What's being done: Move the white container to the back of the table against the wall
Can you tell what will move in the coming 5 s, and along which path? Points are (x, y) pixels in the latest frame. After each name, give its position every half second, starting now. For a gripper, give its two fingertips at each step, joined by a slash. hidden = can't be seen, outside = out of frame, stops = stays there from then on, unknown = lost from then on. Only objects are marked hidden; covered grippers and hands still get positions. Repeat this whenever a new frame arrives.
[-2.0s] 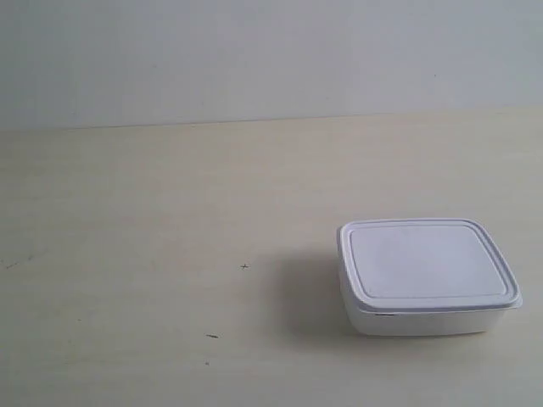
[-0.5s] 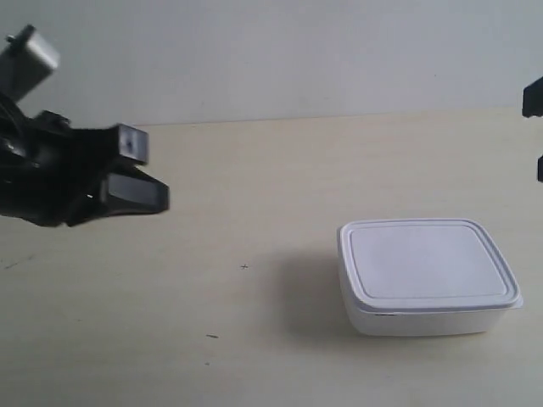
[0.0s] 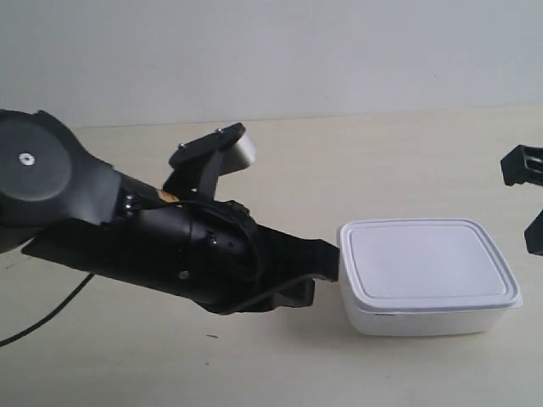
white lidded container: (427, 276) (427, 276) (427, 276) (427, 276) (427, 276) (427, 276) (427, 276) (415, 251) (410, 237) (405, 227) (405, 210)
robot's left gripper: (313, 295)/(314, 295) (371, 340)/(372, 340) (404, 353)/(405, 354) (402, 347)/(403, 347) (402, 342)/(403, 342) (402, 353)/(403, 353) (405, 351)/(406, 351) (372, 304)/(373, 304) (376, 292)/(376, 292) (365, 266)/(366, 266) (371, 253)/(371, 253)
robot's right gripper: (529, 241)/(529, 241) (523, 339)/(523, 339) (517, 330)/(517, 331) (502, 339)/(502, 339) (498, 346)/(498, 346) (497, 343)/(497, 343) (490, 340)/(491, 340) (475, 286)/(475, 286) (459, 287)/(459, 287) (450, 277)/(451, 277) (434, 250)/(434, 250)

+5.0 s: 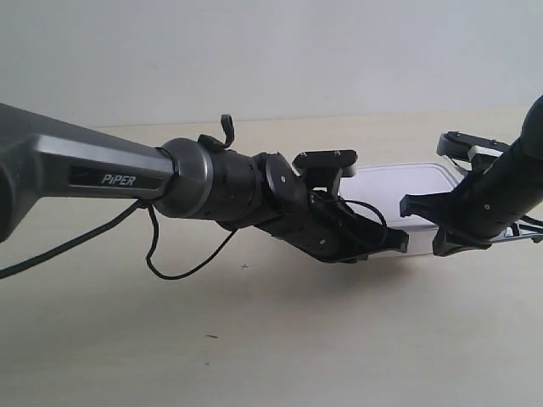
white lidded container: (405, 210) (395, 197) (392, 184) (389, 174) (385, 166) (382, 160) (380, 151) (379, 144) (378, 139) (377, 132) (376, 127)
robot's left gripper: (371, 253)/(371, 253) (366, 231)/(366, 231) (357, 219)/(358, 219) (367, 204)/(368, 204) (351, 196)/(351, 196) (352, 184)/(352, 184) (349, 172)/(350, 172) (337, 173)/(337, 173) (337, 169)/(338, 169) (338, 168)/(338, 168) (342, 179)/(343, 179)
robot's right gripper: (434, 250)/(434, 250) (424, 236)/(424, 236) (413, 219)/(413, 219) (406, 210)/(407, 210) (400, 203)/(400, 204) (394, 199)/(394, 199) (385, 185)/(385, 185) (378, 182)/(378, 182) (378, 178)/(378, 178) (376, 159)/(376, 159) (377, 155)/(377, 155)

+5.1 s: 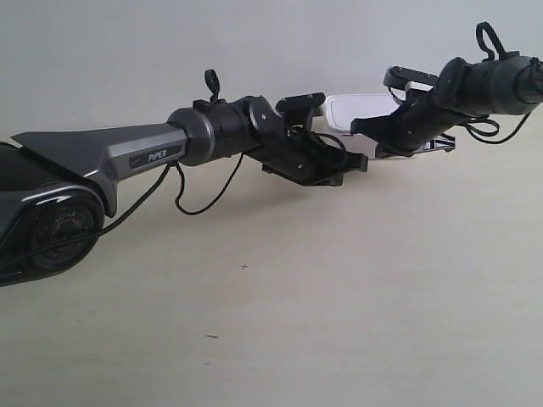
robot's left gripper: (343, 179)/(344, 179) (345, 178)/(346, 178) (347, 178)/(347, 178) (347, 179)/(348, 179) (347, 179)/(348, 179) (348, 181)/(348, 181) (355, 169)/(356, 169) (432, 119)/(432, 119) (282, 18)/(283, 18) outside outside
robot's right gripper: (377, 155)/(377, 155) (380, 140)/(380, 140) (381, 139)/(381, 139) (382, 140)/(382, 140) (382, 140)/(382, 140) (381, 143)/(382, 143) (387, 143)/(388, 143) (470, 94)/(471, 94) outside outside outside

